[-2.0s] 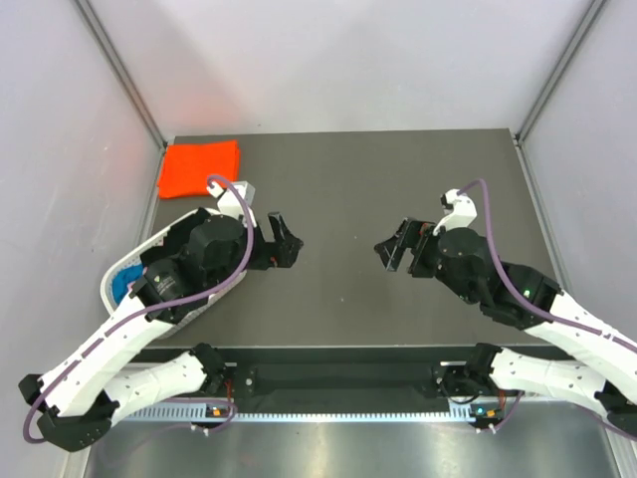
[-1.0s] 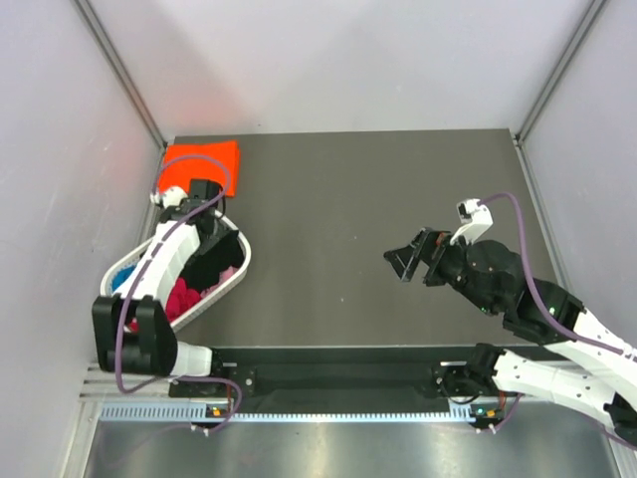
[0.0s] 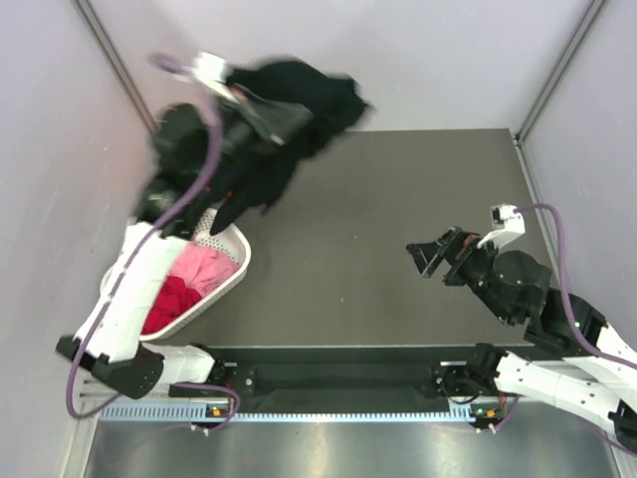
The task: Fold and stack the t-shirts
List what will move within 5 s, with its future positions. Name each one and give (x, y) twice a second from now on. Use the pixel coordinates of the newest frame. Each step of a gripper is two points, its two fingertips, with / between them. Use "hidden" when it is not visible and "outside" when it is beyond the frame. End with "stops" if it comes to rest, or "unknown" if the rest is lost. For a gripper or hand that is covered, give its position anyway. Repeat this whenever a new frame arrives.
black t-shirt: (277, 134) (346, 246) (360, 269) (360, 269) (364, 246) (404, 194) (406, 227) (397, 258) (385, 245) (373, 232) (367, 229)
robot's left gripper: (308, 111)/(308, 111) (326, 260)/(346, 259) (294, 265)/(315, 262) (328, 258)/(344, 256) (363, 177)/(363, 177) (335, 130)/(335, 130) (330, 322)/(332, 322) (319, 230)/(337, 228) (336, 247)/(340, 247) (314, 227)/(314, 227) (303, 254)/(303, 254)
robot's right gripper: (409, 243)/(440, 247) (416, 253)/(446, 267) (431, 264)/(451, 277) (433, 272)/(452, 286) (456, 246)/(456, 246) (515, 143)/(515, 143) (468, 290)/(478, 301) (466, 266)/(483, 282) (454, 259)/(471, 273) (422, 183)/(436, 190) (418, 198)/(435, 205)

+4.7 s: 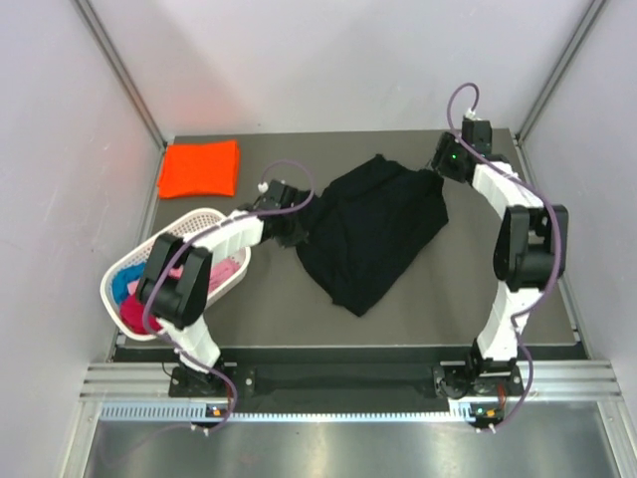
robot's left gripper: (305, 242)/(305, 242) (300, 256)/(303, 254) (289, 255)/(299, 251) (289, 258)/(300, 255) (296, 264)/(296, 264) (293, 266)/(294, 266) (289, 252)/(298, 249) (286, 260)/(295, 257) stops
robot's right gripper: (428, 167)/(444, 173) (386, 248)/(400, 252) (365, 272)/(379, 274) (358, 269)/(372, 271) (374, 264)/(374, 265) (435, 287)/(438, 288) (404, 230)/(415, 235) (374, 247)/(382, 247) (372, 247)/(380, 246) (372, 247)/(379, 246) (376, 243)/(383, 243)

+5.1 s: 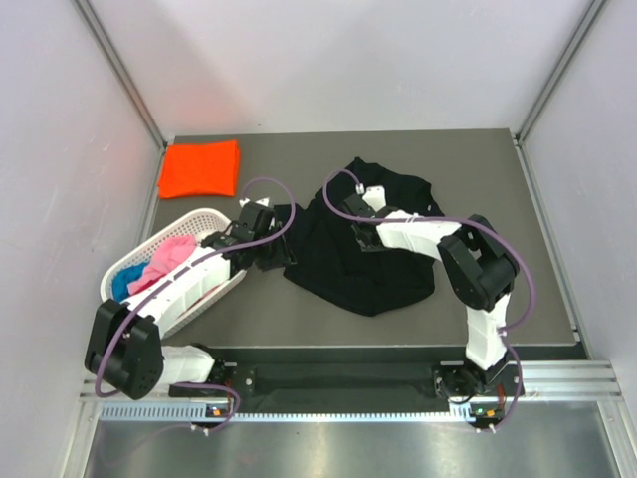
robot's left gripper: (286, 264)/(295, 261) (283, 261)/(293, 258) (279, 256)/(293, 253) (294, 272)/(297, 271) (311, 110)/(311, 110) (275, 197)/(275, 197) (276, 298)/(286, 294) (261, 298)/(278, 292) (257, 290)/(271, 273) (268, 298)/(279, 277) (268, 298)/(275, 282)
robot's right gripper: (376, 243)/(384, 242) (390, 235)/(390, 235) (452, 236)/(452, 236) (475, 253)/(475, 253) (505, 127)/(505, 127) (541, 192)/(541, 192) (505, 270)/(505, 270) (490, 269)/(490, 269) (479, 267)/(479, 267) stops

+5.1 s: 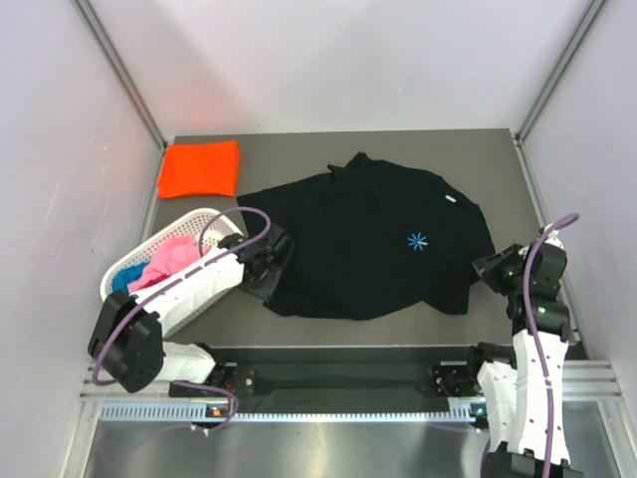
black t-shirt: (368, 241) (368, 235) (407, 163) (439, 257) (414, 283) (437, 158) (443, 130) (417, 178) (400, 214) (400, 220) (400, 220)
robot's left gripper: (269, 295)/(274, 286) (277, 256)/(277, 256) (258, 107)/(258, 107) (240, 163)/(240, 163) (293, 168)/(293, 168) (292, 65)/(292, 65) (276, 174)/(276, 174) (265, 250)/(265, 250) (269, 264)/(269, 264) (261, 267)/(261, 267) (267, 267)/(267, 267)
robot's right gripper: (478, 262)/(478, 262) (487, 246)/(487, 246) (614, 97)/(614, 97) outside (518, 163)/(518, 163) (608, 38)/(608, 38) (571, 164)/(571, 164) (534, 265)/(534, 265) (562, 276)/(562, 276) (548, 304)/(548, 304) (532, 266)/(532, 266)

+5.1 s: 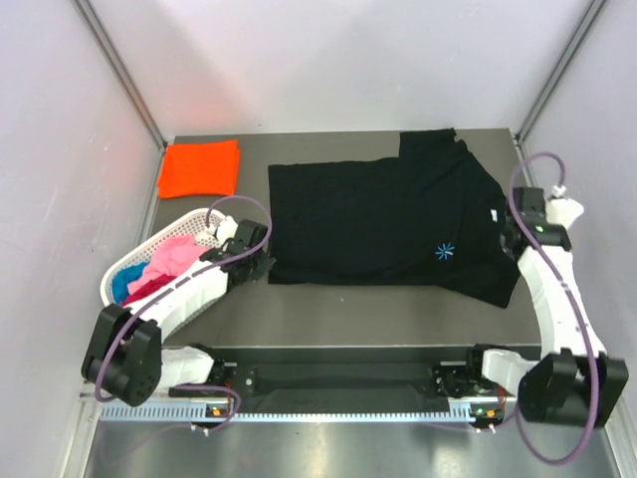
black t-shirt: (400, 220) (399, 216) (398, 214) (398, 212) (397, 209) stops
robot's left gripper: (268, 266)/(268, 266) (269, 254)/(269, 254) (268, 252)/(268, 252) (265, 254)/(265, 254) (265, 249)/(265, 249) (268, 239)/(268, 239) (262, 235)/(262, 235) (263, 231)/(263, 231) (264, 228)/(266, 226) (267, 222)/(278, 216) (278, 260)/(291, 257)
robot's right gripper: (529, 257)/(529, 257) (512, 219)/(512, 219) (494, 197)/(494, 197) (476, 185)/(476, 185) (476, 169)/(476, 169) (478, 176)/(478, 176) (484, 178)/(484, 178) (486, 177)/(486, 177) (489, 182)/(489, 182) (471, 178)/(483, 179) (500, 248)/(508, 258)

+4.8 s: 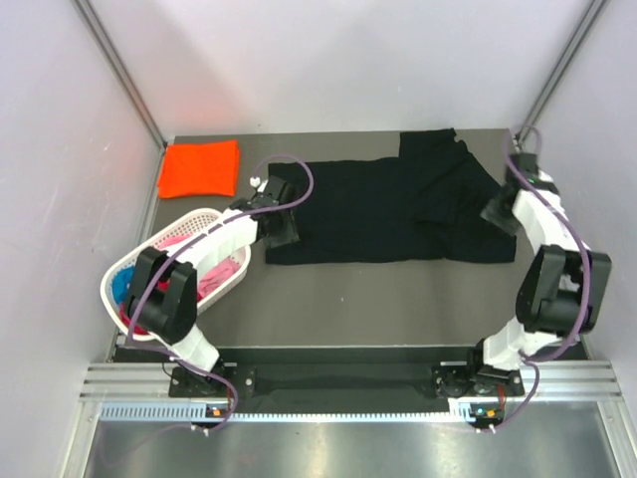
black t-shirt: (396, 206) (396, 206) (398, 207) (400, 208) (402, 218) stops
robot's left gripper: (281, 244)/(293, 240) (277, 264)/(291, 261) (280, 259)/(284, 259) (282, 258)/(282, 258) (278, 272)/(279, 272) (283, 255)/(294, 254) (280, 260)/(287, 259) (269, 278)/(273, 278) (270, 259)/(276, 258) stops
robot's right gripper: (490, 224)/(500, 230) (499, 252)/(507, 263) (503, 252)/(511, 261) (517, 266)/(517, 266) (526, 276)/(526, 276) (529, 263)/(537, 272) (474, 227)/(486, 236) (458, 228)/(472, 238) (456, 226)/(469, 234) (453, 227)/(464, 234) (452, 223)/(453, 223)

